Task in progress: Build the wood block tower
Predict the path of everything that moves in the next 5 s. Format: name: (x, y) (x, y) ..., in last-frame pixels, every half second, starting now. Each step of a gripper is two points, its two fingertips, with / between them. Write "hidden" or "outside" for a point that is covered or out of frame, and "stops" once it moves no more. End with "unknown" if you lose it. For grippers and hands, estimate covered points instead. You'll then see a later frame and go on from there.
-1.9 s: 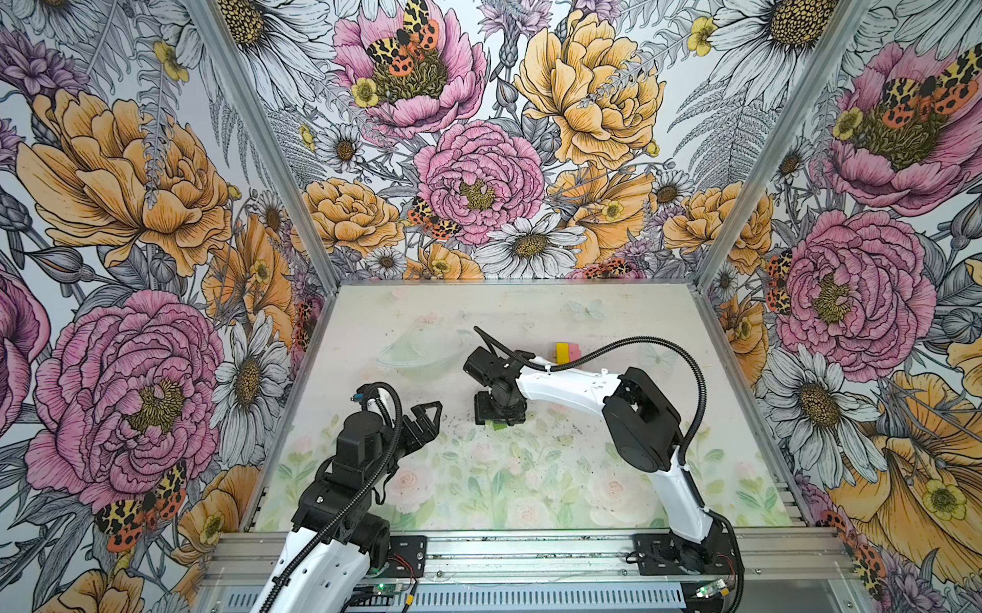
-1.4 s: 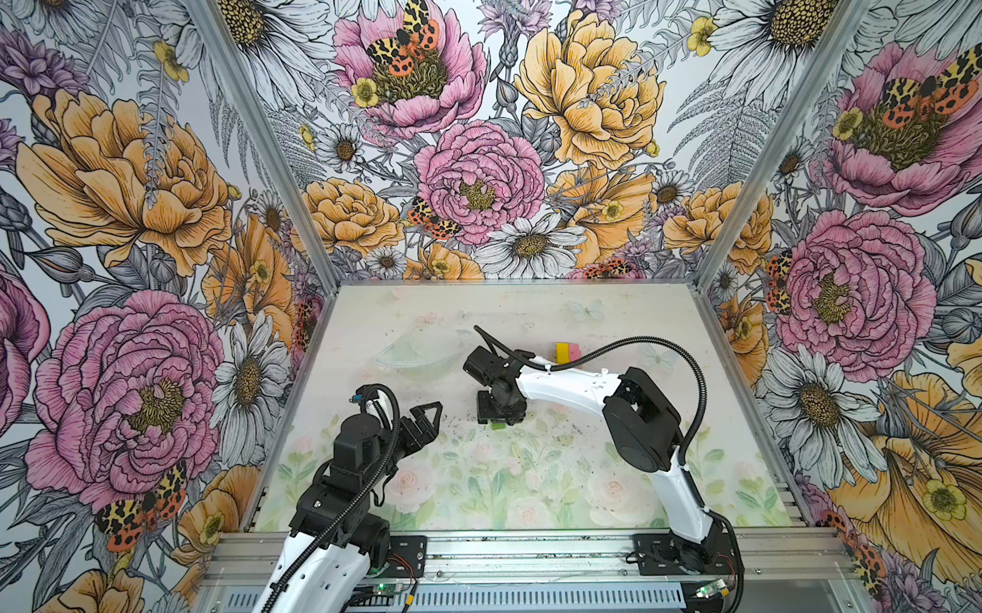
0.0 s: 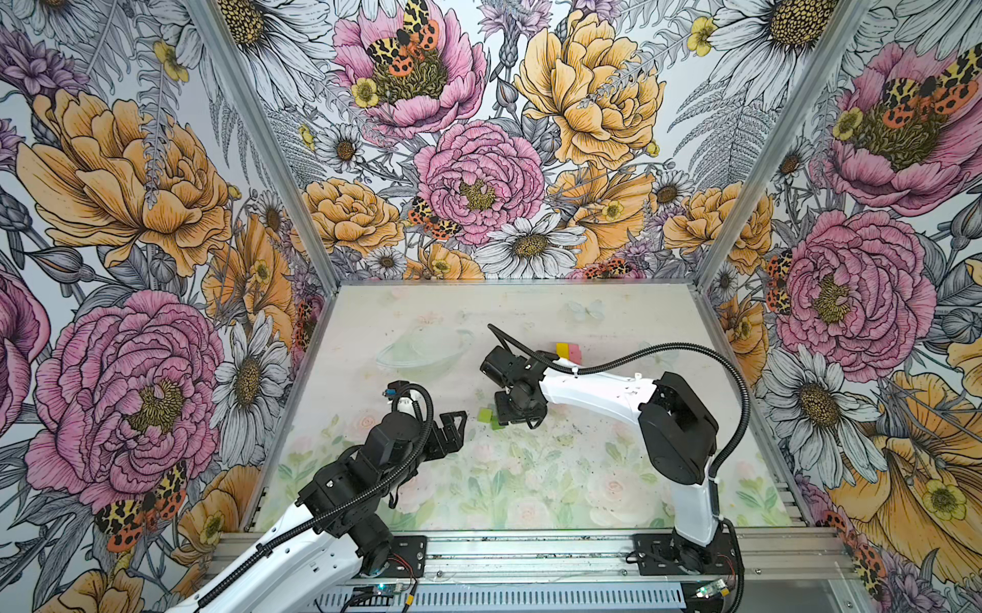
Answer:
robot's left gripper: (429, 424)/(465, 415) (423, 425)/(459, 416) (421, 425)/(457, 415) (417, 424)/(454, 412) (415, 422)/(451, 410) (413, 421)/(450, 409) (413, 421)/(450, 408) (425, 414)/(462, 402) (481, 385)/(520, 385) (492, 378)/(532, 380) (489, 376)/(529, 377)
robot's right gripper: (503, 418)/(524, 415) (492, 422)/(511, 419) (492, 424)/(510, 421) (493, 425)/(510, 422) (495, 424)/(510, 422) (496, 420)/(511, 417) (502, 416)/(514, 414) (536, 374)/(548, 373) (564, 337)/(576, 338) stops

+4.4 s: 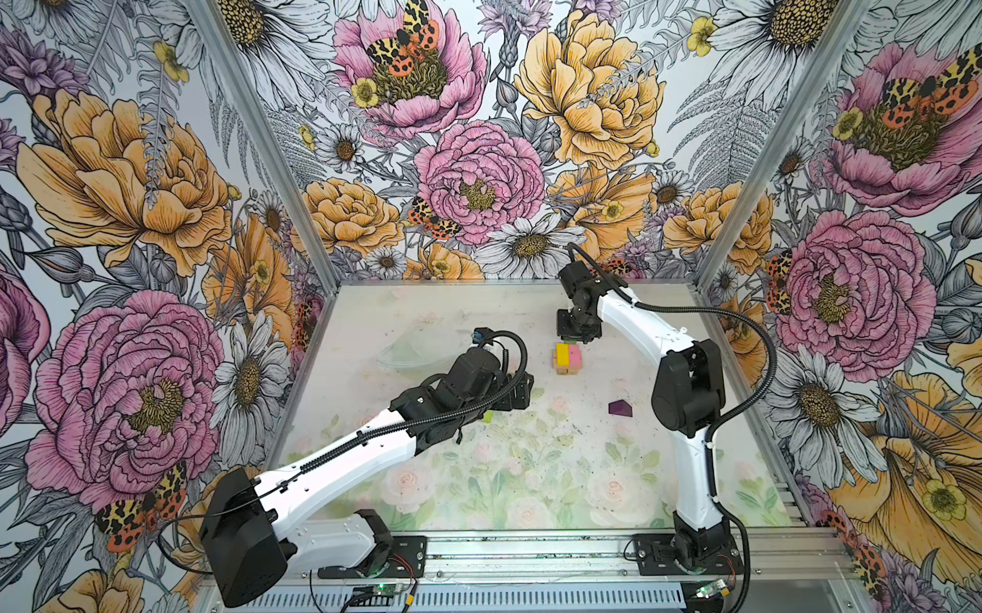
robot's left gripper: (492, 378)/(532, 380) (489, 377)/(529, 377) (486, 376)/(526, 376) (483, 377)/(522, 377) (477, 377)/(516, 376) (476, 376)/(515, 375) (476, 376)/(515, 375) (465, 373)/(503, 371) (431, 413)/(468, 408) (417, 428)/(452, 421) (416, 431)/(450, 424)
robot's right gripper: (564, 337)/(576, 338) (564, 340)/(575, 341) (558, 348)/(569, 348) (557, 350)/(569, 350) (557, 350)/(569, 350) (557, 352)/(570, 352) (556, 351)/(574, 351) (556, 333)/(576, 334) (520, 375)/(539, 372) (490, 412)/(509, 407) (478, 412)/(502, 407)

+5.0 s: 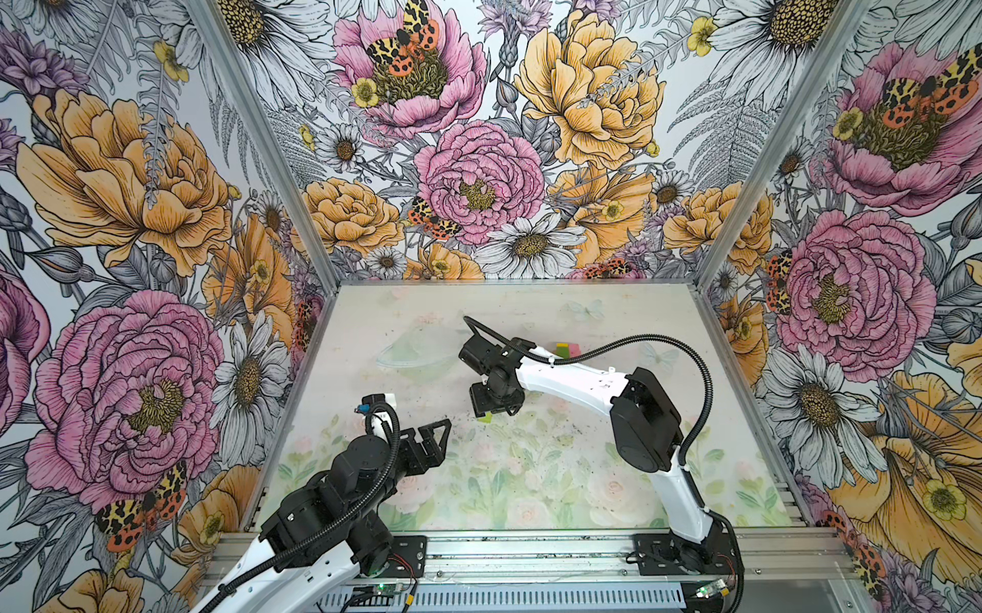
robot's left gripper: (416, 431)/(450, 424) (415, 431)/(450, 425) (414, 431)/(450, 423) (412, 429)/(449, 422) (412, 429)/(448, 422) (411, 428)/(448, 420) (411, 428)/(448, 420) (410, 427)/(447, 419) (410, 421)/(449, 414) (417, 412)/(457, 406) (425, 401)/(466, 395)
robot's right gripper: (478, 412)/(502, 407) (483, 416)/(501, 404) (483, 419)/(499, 405) (481, 415)/(498, 403) (481, 417)/(496, 403) (483, 423)/(496, 409) (482, 421)/(492, 409) (486, 416)/(494, 408) (505, 376)/(514, 370) (560, 360)/(571, 358) (580, 350)/(591, 350)

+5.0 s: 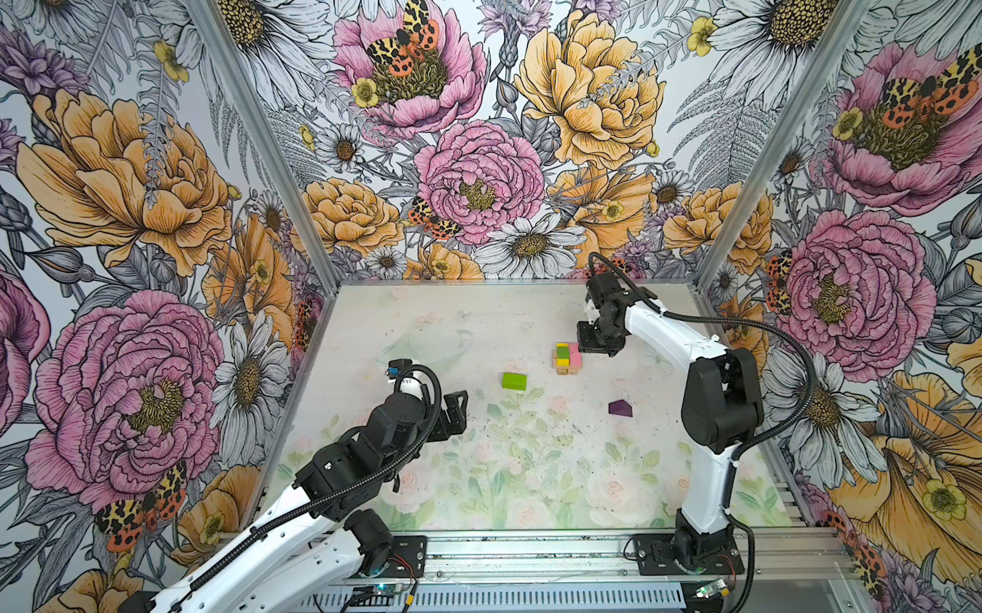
robot's right gripper: (580, 350)/(591, 350) (576, 353)/(587, 354) (575, 354)/(585, 355) (573, 354)/(584, 355) (571, 354)/(584, 355) (571, 354)/(584, 355) (571, 353)/(585, 354) (571, 353)/(585, 354) (568, 351)/(588, 353) (562, 346)/(588, 348) (554, 342)/(583, 342)

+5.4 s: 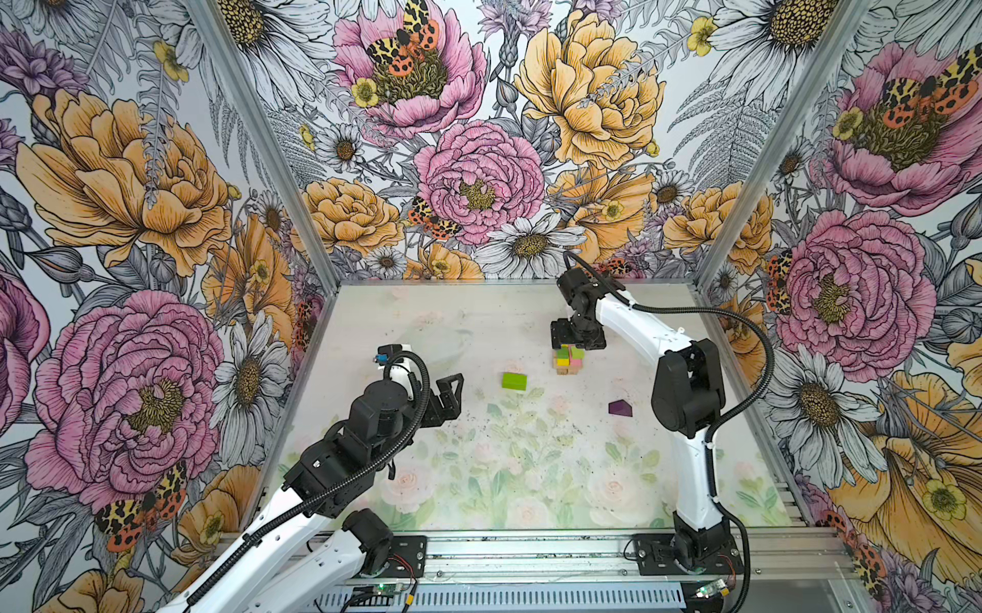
robot's left gripper: (421, 383)/(461, 378) (421, 384)/(461, 378) (428, 386)/(468, 381) (463, 392)/(500, 396) (468, 395)/(505, 401) (466, 393)/(503, 399) (464, 392)/(502, 398) (464, 392)/(501, 398) (463, 387)/(501, 394) (480, 400)/(520, 409) (484, 404)/(525, 410)
robot's right gripper: (556, 347)/(587, 347) (556, 348)/(587, 348) (558, 349)/(587, 350) (558, 351)/(586, 351) (559, 352)/(583, 352) (559, 351)/(582, 352) (558, 351)/(581, 351) (556, 350)/(582, 351) (560, 337)/(589, 338) (592, 372)/(626, 374) (602, 396)/(637, 399)

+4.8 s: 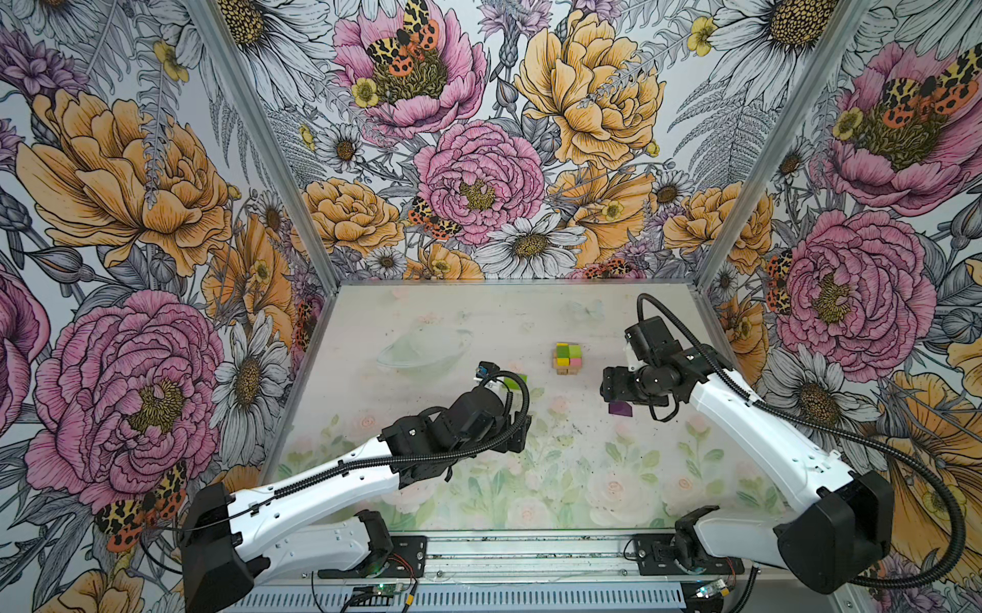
robot's left gripper: (488, 410)/(529, 420) (487, 389)/(526, 392) (491, 383)/(527, 388) (498, 376)/(532, 382) (498, 378)/(529, 383) (500, 376)/(529, 382) (503, 379)/(526, 384) (505, 379)/(527, 384) (525, 342)/(549, 345) (557, 334)/(582, 335) (558, 336)/(582, 337)
robot's right gripper: (602, 391)/(636, 394) (604, 397)/(640, 400) (607, 395)/(643, 399) (608, 393)/(648, 398) (609, 393)/(650, 398) (611, 392)/(652, 398) (612, 392)/(653, 398) (613, 391)/(654, 398) (620, 388)/(663, 395) (629, 384)/(673, 393) (637, 381)/(681, 392)

